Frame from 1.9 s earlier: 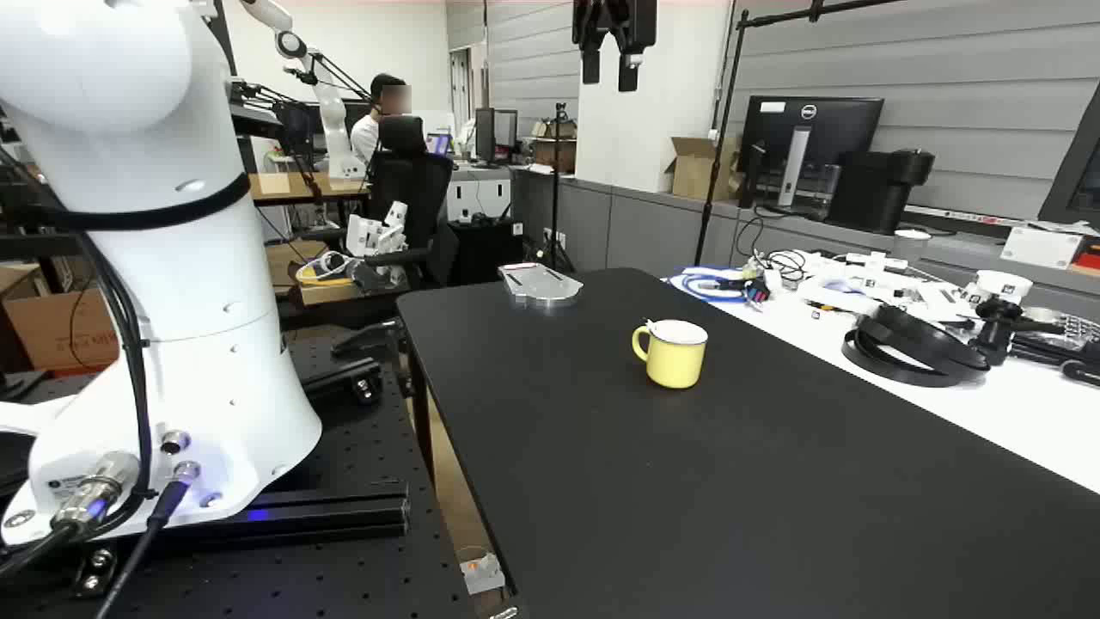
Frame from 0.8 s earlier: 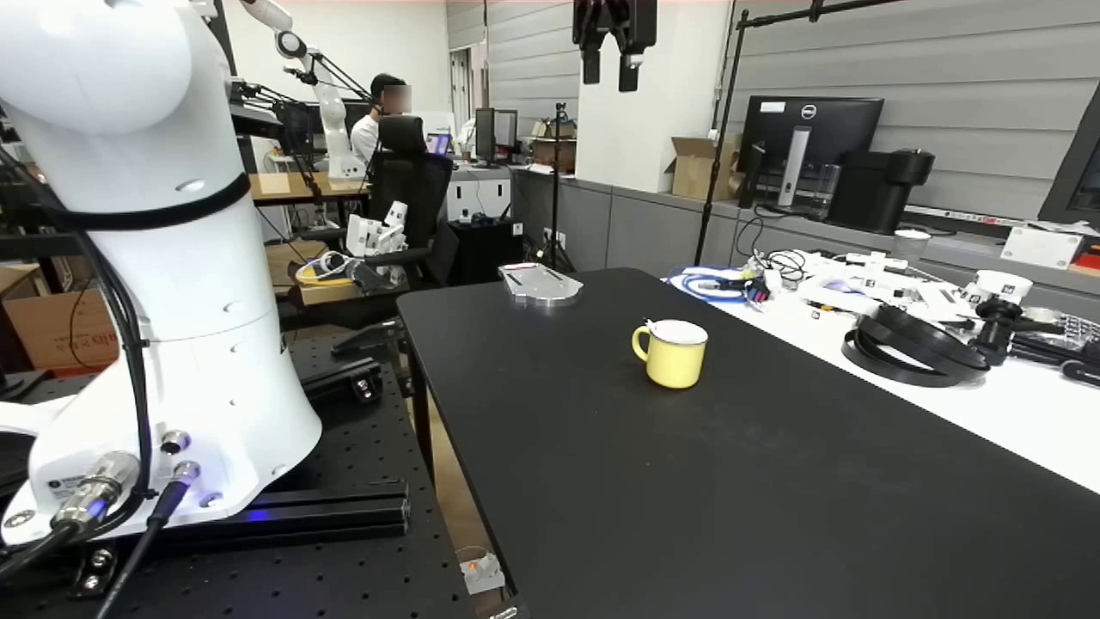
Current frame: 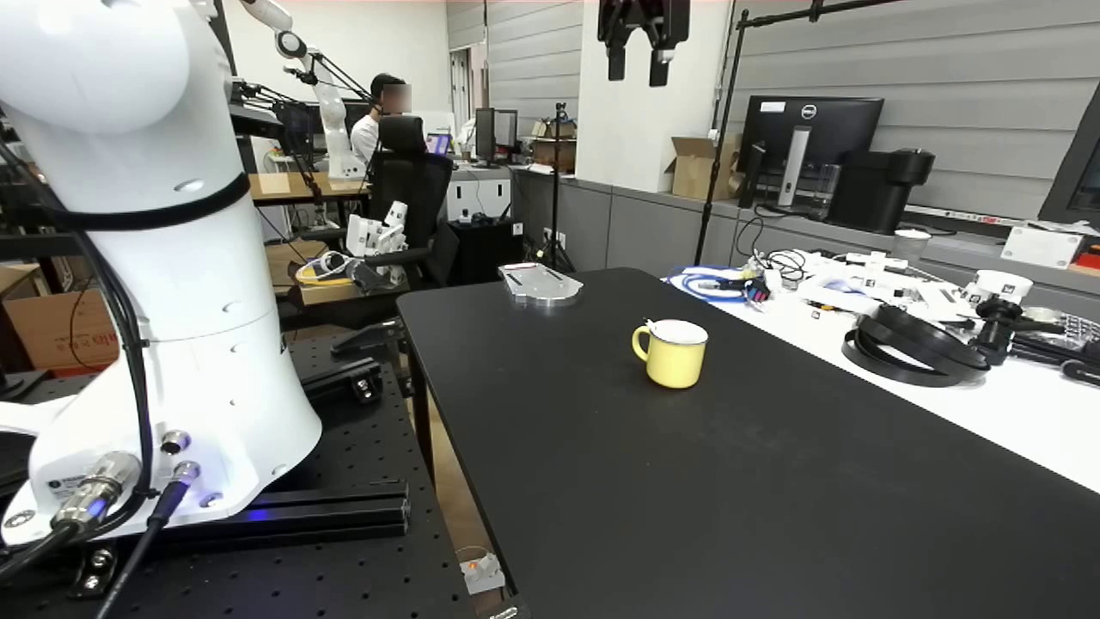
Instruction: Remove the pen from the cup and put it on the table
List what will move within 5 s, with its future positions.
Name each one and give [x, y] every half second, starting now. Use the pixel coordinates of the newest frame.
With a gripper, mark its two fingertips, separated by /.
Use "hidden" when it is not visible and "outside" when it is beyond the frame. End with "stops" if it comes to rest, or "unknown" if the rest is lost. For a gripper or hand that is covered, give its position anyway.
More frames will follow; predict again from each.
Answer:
gripper: [658, 85]/[619, 80] [716, 85]/[674, 80] [737, 118]/[705, 104] [731, 169]/[716, 153] [713, 213]/[701, 186] [715, 232]/[702, 201] [713, 234]/[700, 204] [689, 280]/[682, 247] [672, 309]/[670, 276] [656, 322]/[657, 288] [649, 327]/[652, 294]

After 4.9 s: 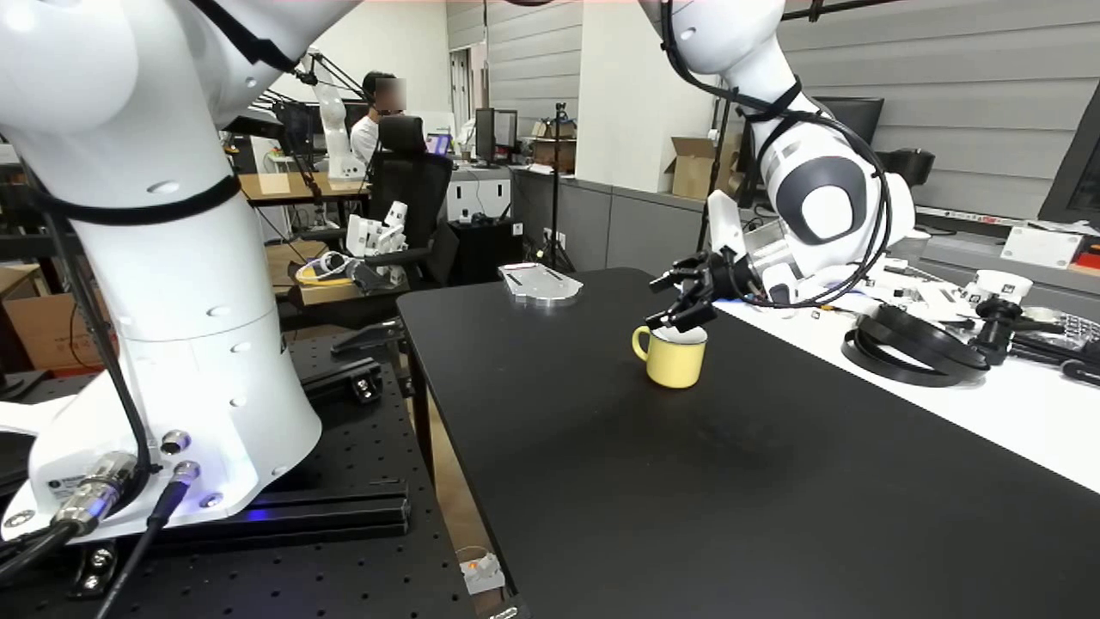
black and white pen: [667, 349] [667, 349] [667, 349] [667, 349] [667, 349] [667, 348] [671, 334] [684, 303] [710, 289] [754, 337] [799, 384]
gripper: [649, 326]/[652, 292] [649, 327]/[653, 295] [654, 332]/[659, 301] [652, 333]/[658, 303] [647, 329]/[650, 312] [647, 324]/[648, 318] [656, 312]/[657, 307] [669, 273]/[670, 268] [696, 244]/[697, 239] [735, 266]/[736, 261] [790, 339]/[789, 333]

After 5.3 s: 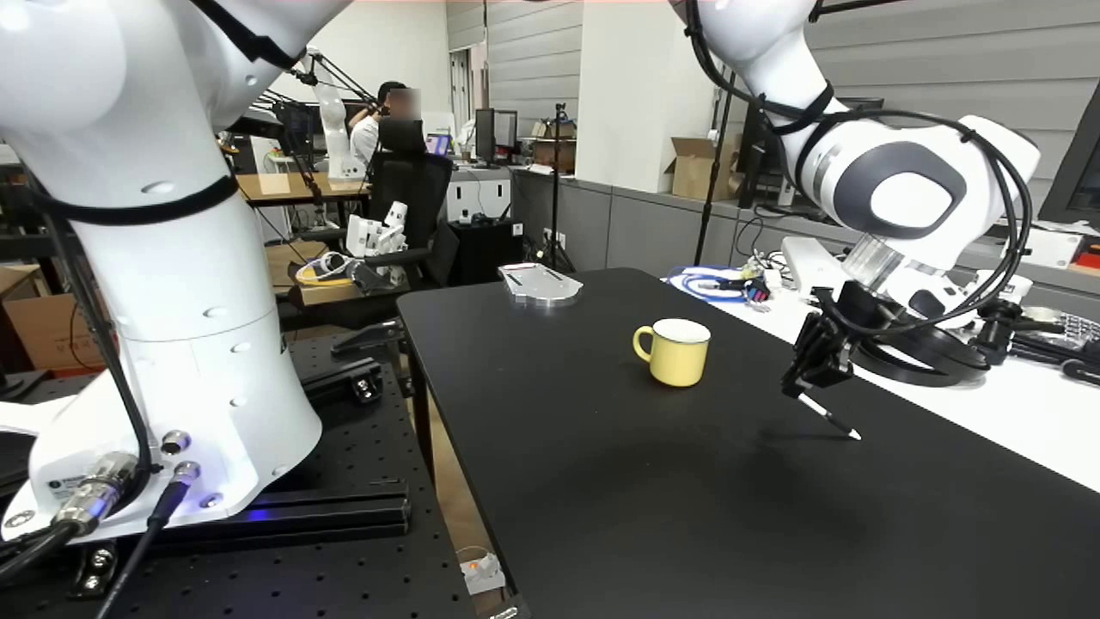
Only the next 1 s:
gripper: [791, 392]/[789, 386] [777, 428]/[774, 418] [788, 420]/[777, 390]

